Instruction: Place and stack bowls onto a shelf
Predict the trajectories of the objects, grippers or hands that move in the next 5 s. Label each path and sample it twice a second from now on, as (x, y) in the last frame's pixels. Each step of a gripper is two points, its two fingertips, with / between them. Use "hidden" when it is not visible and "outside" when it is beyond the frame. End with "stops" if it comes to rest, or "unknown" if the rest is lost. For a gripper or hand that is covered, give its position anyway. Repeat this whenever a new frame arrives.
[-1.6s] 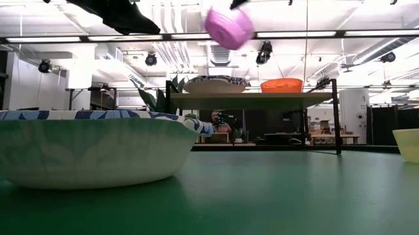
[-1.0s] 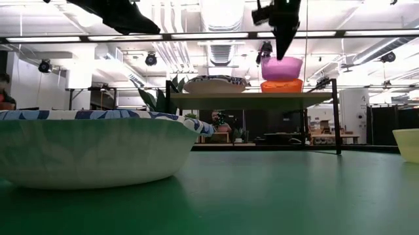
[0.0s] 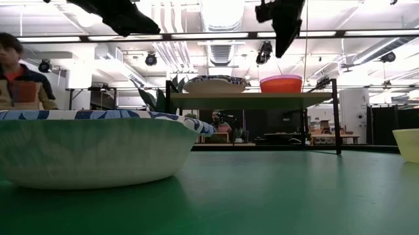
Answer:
blue-patterned paper bowl: (94, 149) (94, 149) (94, 149) (94, 149) (94, 149) (94, 149) (94, 149) (117, 124) (176, 64) (222, 19) (217, 39)
robot's left gripper: (158, 30)/(156, 27) (154, 50)/(153, 45) (146, 79)/(142, 69) (141, 117)/(135, 106) (148, 117)/(142, 105) (149, 121)/(145, 112) (144, 133)/(139, 126) (142, 142)/(140, 138) (158, 93)/(158, 93) (210, 2)/(210, 2) (193, 25)/(193, 25)
robot's right gripper: (279, 55)/(280, 56) (276, 28)/(275, 30) (280, 23)/(278, 25) (295, 17)/(292, 19) (319, 4)/(315, 7) (325, 7)/(321, 9) (325, 7)/(321, 9) (325, 9)/(321, 12) (325, 9)/(321, 12) (323, 2)/(319, 5) (323, 3)/(319, 5)

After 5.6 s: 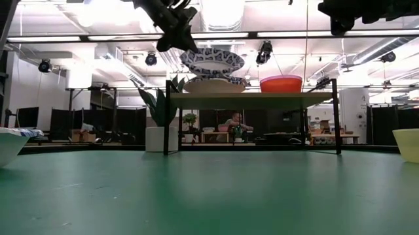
blue-patterned paper bowl: (212, 63) (213, 72) (213, 80) stops
yellow plastic bowl: (411, 146) (411, 146) (411, 146) (411, 146) (411, 146) (411, 146) (411, 146) (411, 146) (411, 146) (367, 112) (304, 48)
robot's left gripper: (195, 51)/(196, 50) (196, 52)/(199, 48) (199, 38)/(201, 31) (161, 11)/(151, 1) outside outside (135, 2)/outside (137, 6)/outside stops
robot's right gripper: (323, 4)/(320, 6) (323, 4)/(320, 6) (323, 9)/(320, 12) (309, 29)/(307, 33) (286, 9)/(285, 13) (301, 28)/(302, 34) (350, 59)/(352, 63) (406, 111)/(413, 112) (401, 131)/(407, 132) (388, 113)/(388, 114) outside

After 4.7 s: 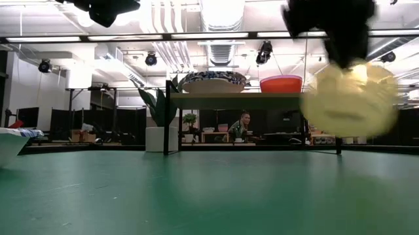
yellow plastic bowl: (350, 99) (273, 14) (282, 40) (280, 63) (280, 74) (280, 82) stops
robot's left gripper: (138, 5)/outside (138, 5)/outside (138, 4)/outside (138, 4)/outside (138, 4)/outside (138, 4)/outside (141, 21)/(138, 12) (82, 52)/(85, 34) outside outside outside
robot's right gripper: (344, 67)/(344, 67) outside (287, 34)/(287, 34) (286, 57)/(286, 57) (284, 65)/(284, 65) (285, 59)/(285, 59) (279, 40)/(278, 42) (276, 39)/(274, 42) (277, 52)/(275, 54) (282, 52)/(279, 54) (283, 51)/(280, 53)

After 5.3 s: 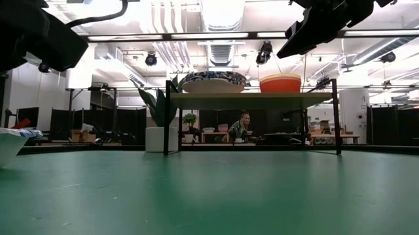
blue-patterned paper bowl: (9, 146) (9, 146) (34, 82) (111, 55) (189, 27) (199, 42) (209, 56) (217, 68) (217, 68) (217, 68) (216, 71)
robot's left gripper: outside outside outside outside outside (195, 23)/(195, 23) (203, 52)/(203, 52) (208, 58)/(207, 60) (215, 35)/(214, 35) (227, 38)/(227, 38) (221, 63)/(221, 63)
robot's right gripper: (284, 52)/(281, 54) (284, 53)/(281, 55) (284, 53)/(281, 55) (284, 53)/(281, 55) (297, 50)/(294, 52) (299, 52)/(296, 55) (300, 53)/(296, 56) (300, 54)/(296, 57) (300, 54)/(296, 57) (303, 60)/(299, 62) (303, 60)/(299, 63)

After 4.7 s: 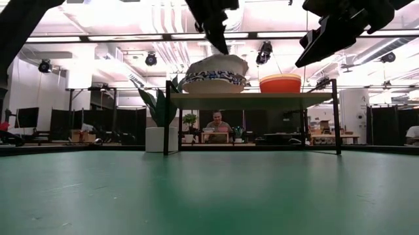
blue-patterned paper bowl: (217, 69) (215, 73) stops
robot's left gripper: (225, 51)/(225, 51) (222, 57)/(222, 57) (217, 1)/(217, 1) outside (157, 24)/(157, 24) (158, 26)/(158, 26) outside (162, 3)/(162, 3) (163, 2)/(163, 2) (163, 2)/(163, 2) outside
robot's right gripper: (303, 60)/(299, 63) (303, 60)/(299, 63) (301, 66)/(298, 69) (295, 42)/(293, 48) (312, 39)/(309, 45) (353, 57)/(345, 63) outside outside outside outside (356, 108)/(356, 108)

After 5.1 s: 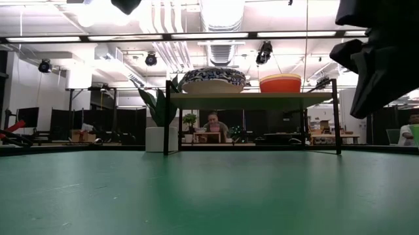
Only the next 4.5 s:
green plastic bowl: (416, 138) (416, 138) (416, 138) (416, 138) (414, 142) (412, 145) (412, 145) (411, 146) (393, 95) (376, 43)
robot's right gripper: (358, 112)/(358, 112) (388, 82)/(388, 82) (417, 75)/(401, 81) outside/(412, 105) outside (356, 62)/(356, 62) (337, 35)/(337, 35) (415, 77)/(394, 87) outside/(412, 139) (322, 42)/(322, 42)

